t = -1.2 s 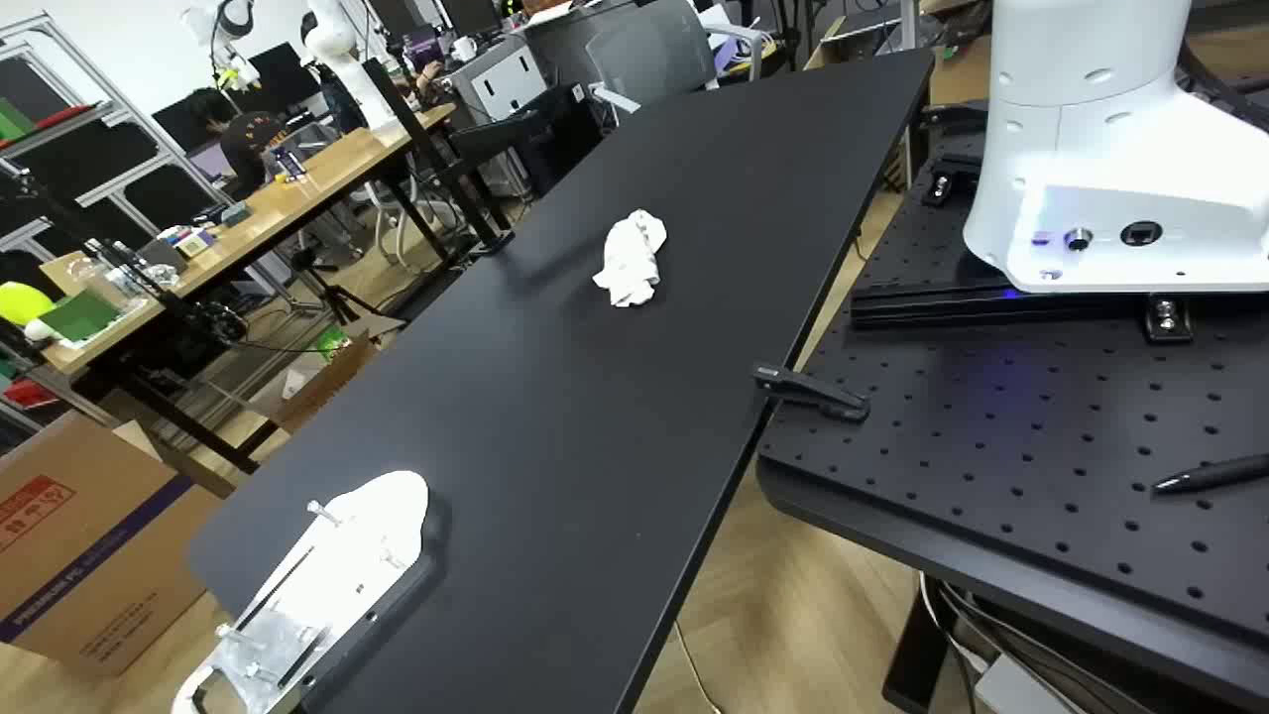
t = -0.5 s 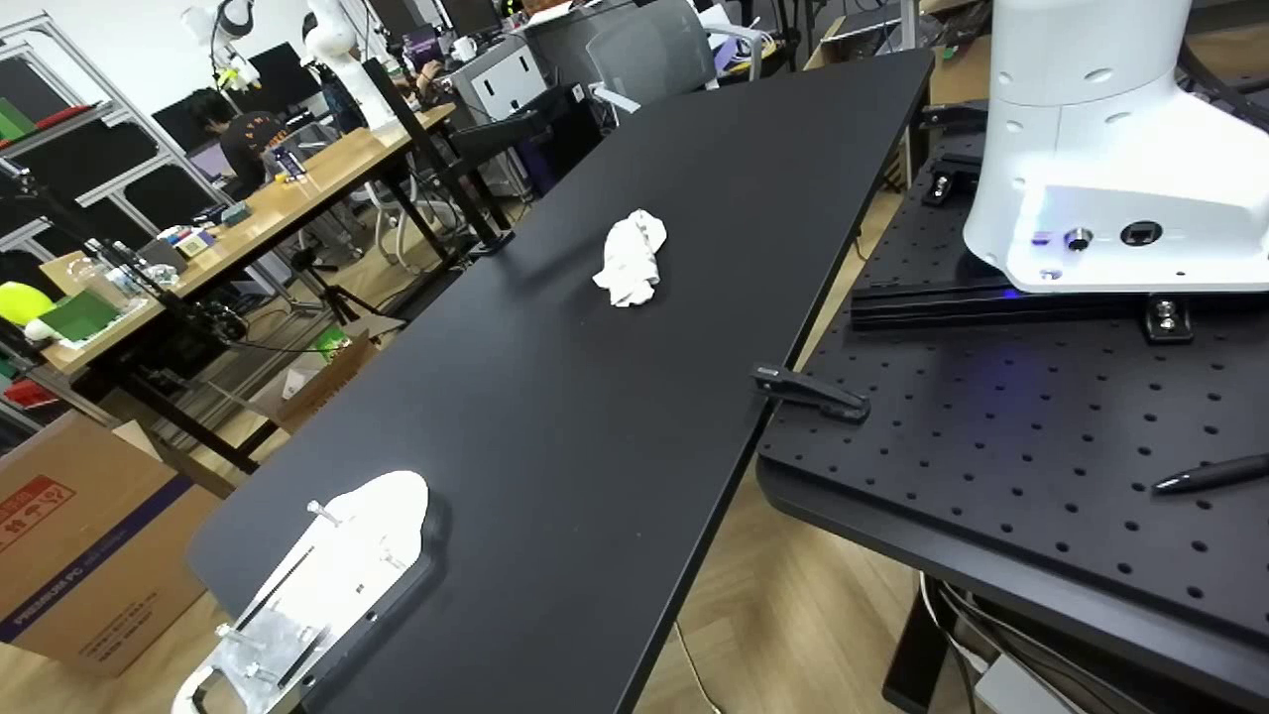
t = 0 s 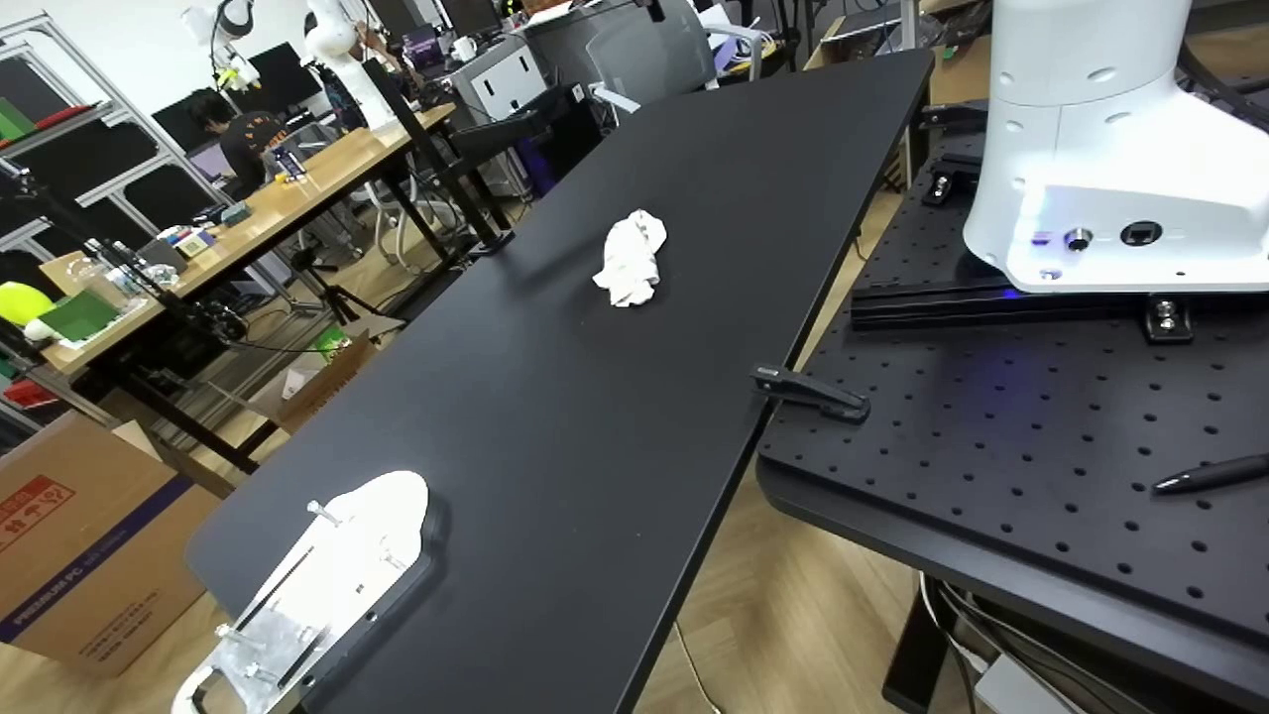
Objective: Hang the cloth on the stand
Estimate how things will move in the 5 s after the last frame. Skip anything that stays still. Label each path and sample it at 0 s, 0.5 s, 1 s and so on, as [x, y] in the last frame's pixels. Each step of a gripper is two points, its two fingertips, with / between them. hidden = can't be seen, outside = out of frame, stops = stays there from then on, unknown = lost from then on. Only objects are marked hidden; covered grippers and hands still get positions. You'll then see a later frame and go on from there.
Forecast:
white patterned cloth: [631, 258] [631, 258] [631, 258] [631, 258] [631, 258] [631, 258] [632, 257] [634, 256] [634, 251] [626, 251] [605, 216]
black two-finger gripper: [597, 8]/[658, 20] [575, 95]/[634, 79] [570, 141]/[622, 111] [567, 177]/[613, 135] [573, 237]/[612, 194] [579, 252]/[618, 207] [607, 255]/[639, 217] [635, 257]/[660, 228] [645, 254]/[656, 240] [628, 243]/[637, 232] [597, 198]/[606, 186]

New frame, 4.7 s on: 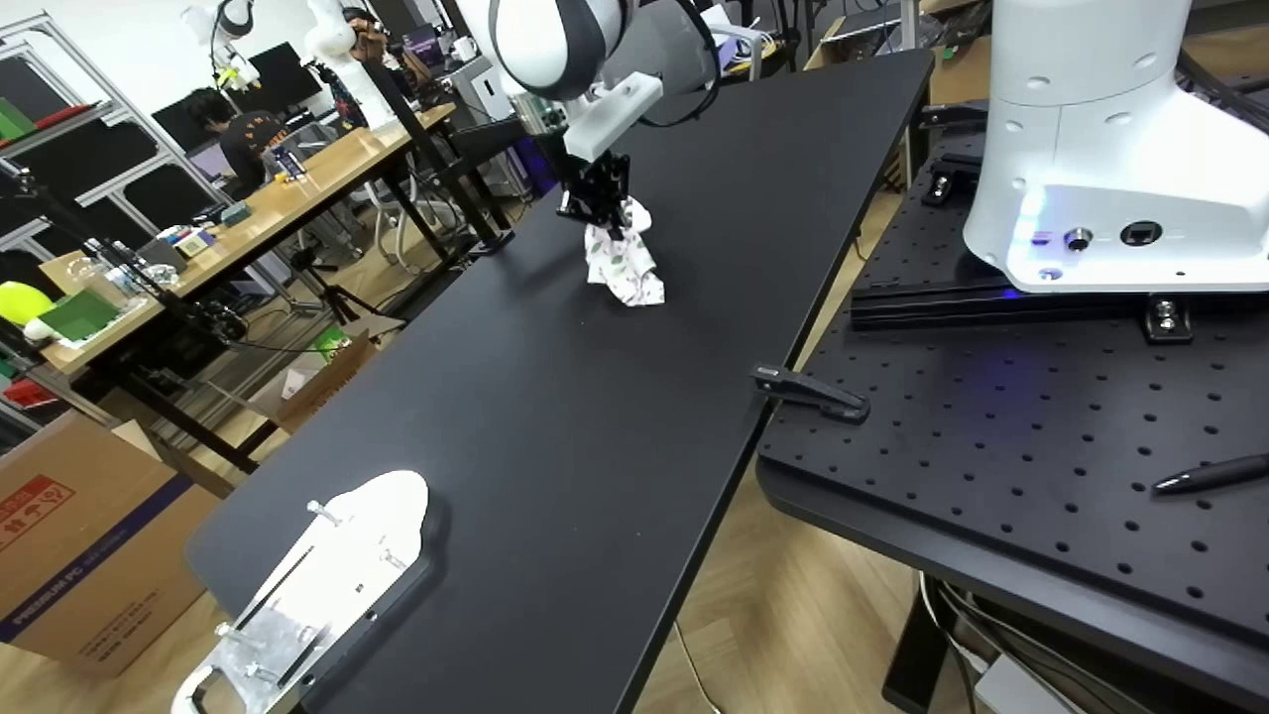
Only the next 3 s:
white patterned cloth: [621, 252] [591, 183] [555, 105] [521, 84] [520, 129] [515, 143] [514, 141]
black two-finger gripper: [617, 238]/[627, 226] [580, 163]/[588, 152] [541, 85]/[551, 77] [510, 65]/[517, 59] [508, 117]/[515, 111] [493, 124]/[518, 108] [450, 111]/[494, 85]

